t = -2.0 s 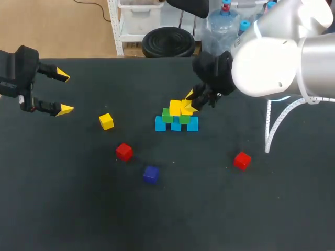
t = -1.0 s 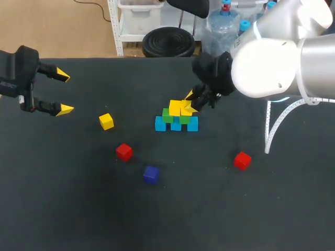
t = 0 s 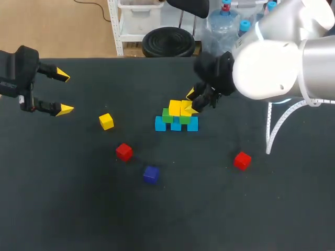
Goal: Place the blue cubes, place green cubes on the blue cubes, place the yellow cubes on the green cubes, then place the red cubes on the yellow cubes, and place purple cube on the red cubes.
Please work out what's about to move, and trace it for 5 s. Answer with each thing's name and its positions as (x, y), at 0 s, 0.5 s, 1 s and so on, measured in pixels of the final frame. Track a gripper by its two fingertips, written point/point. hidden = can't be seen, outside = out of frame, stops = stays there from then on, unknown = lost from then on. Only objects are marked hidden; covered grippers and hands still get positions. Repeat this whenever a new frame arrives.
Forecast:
robot's left gripper: (67, 79)/(70, 108) (67, 79)/(70, 108) (67, 79)/(70, 108) (67, 79)/(70, 108) (67, 79)/(70, 108) (66, 79)/(70, 107) (73, 88)/(69, 119) (74, 89)/(63, 120) (88, 89)/(72, 117) (102, 90)/(84, 115) (110, 97)/(89, 118)
robot's right gripper: (188, 111)/(189, 99) (200, 102)/(203, 86) (230, 106)/(238, 84) (257, 109)/(264, 85) (275, 116)/(278, 91) (270, 118)/(274, 92) stops

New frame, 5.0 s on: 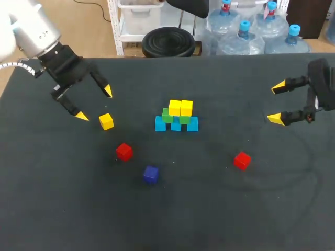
yellow cube: (106, 122) (106, 122) (106, 122) (106, 122) (106, 122) (107, 122) (107, 120) (108, 110) (113, 97) (123, 93) (133, 95)
robot's left gripper: (110, 97)/(89, 118) (114, 103)/(91, 122) (116, 108)/(93, 124) (117, 112)/(99, 124) (116, 116)/(101, 124) (114, 116)/(101, 124) (112, 117)/(103, 122) (114, 104)/(107, 110) (114, 90)/(109, 97) (125, 86)/(122, 94) (137, 88)/(134, 95)

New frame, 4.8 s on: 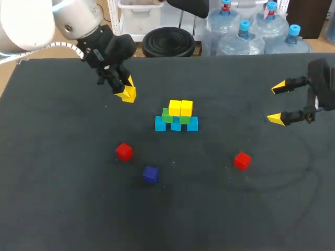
yellow cube: (129, 94) (140, 96) (147, 98) (153, 101) (159, 103) (161, 104) (162, 105) stops
robot's left gripper: (131, 88)/(128, 96) (143, 90)/(140, 98) (150, 94)/(148, 102) (156, 95)/(154, 103) (161, 97)/(159, 105) (162, 99)/(160, 106) (164, 99)/(162, 107) stops

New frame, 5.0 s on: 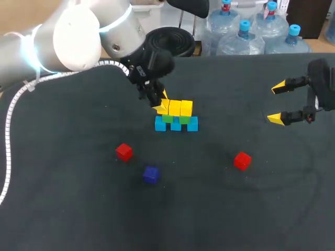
robot's left gripper: (165, 101)/(163, 109) (164, 101)/(163, 109) (165, 102)/(164, 109) (166, 97)/(162, 113) (166, 90)/(161, 112) (152, 83)/(148, 97) (142, 98)/(142, 99) (144, 104)/(144, 104) (148, 105)/(148, 105) (152, 105)/(152, 105) (153, 105)/(153, 106)

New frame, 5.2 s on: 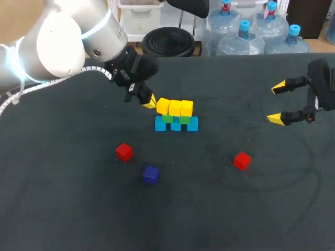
robot's left gripper: (154, 106)/(154, 106) (155, 108)/(155, 108) (155, 108)/(155, 108) (155, 108)/(155, 108) (148, 98)/(148, 98) (129, 76)/(123, 96) (110, 74)/(98, 104) (103, 103)/(80, 132) (114, 122)/(93, 150) (122, 132)/(102, 158) (130, 131)/(110, 156)

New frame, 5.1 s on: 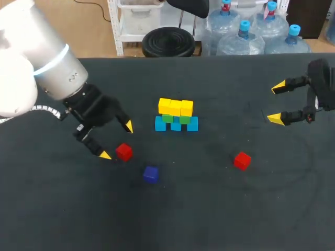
red cube: (124, 152) (124, 152) (124, 152) (121, 144) (117, 135) (124, 95) (141, 82) (159, 87) (167, 90) (170, 95) (171, 97)
robot's left gripper: (131, 132)/(110, 156) (130, 137)/(112, 157) (132, 140)/(118, 156) (128, 144)/(122, 151) (121, 127)/(114, 135) (123, 79)/(118, 88) (148, 78)/(144, 87) (162, 80)/(158, 88) (170, 83)/(167, 91) (171, 88)/(169, 95) (172, 90)/(170, 98)

